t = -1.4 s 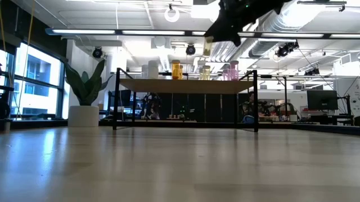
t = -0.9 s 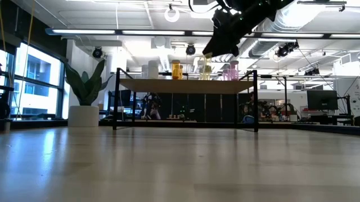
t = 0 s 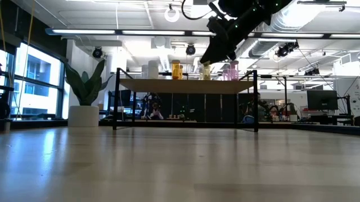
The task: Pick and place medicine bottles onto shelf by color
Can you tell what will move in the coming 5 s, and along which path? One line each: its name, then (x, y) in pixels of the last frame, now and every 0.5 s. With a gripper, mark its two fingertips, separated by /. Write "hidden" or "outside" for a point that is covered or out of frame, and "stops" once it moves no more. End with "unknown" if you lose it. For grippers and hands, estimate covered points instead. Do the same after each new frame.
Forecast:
robot's left gripper: outside outside outside outside outside (111, 2)/outside (105, 33)/(103, 20) (95, 37)/(88, 22) (97, 54)/(92, 41) stops
robot's right gripper: (201, 63)/(203, 65) (202, 64)/(204, 66) (203, 65)/(206, 68) (202, 61)/(205, 63) (199, 40)/(202, 44) outside outside outside outside/(262, 2) (269, 41)/(269, 49) (272, 61)/(272, 69)

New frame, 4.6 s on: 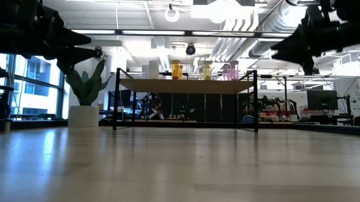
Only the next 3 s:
robot's right gripper: (269, 49)/(270, 57) (272, 60)/(271, 68) (272, 63)/(272, 70) stops

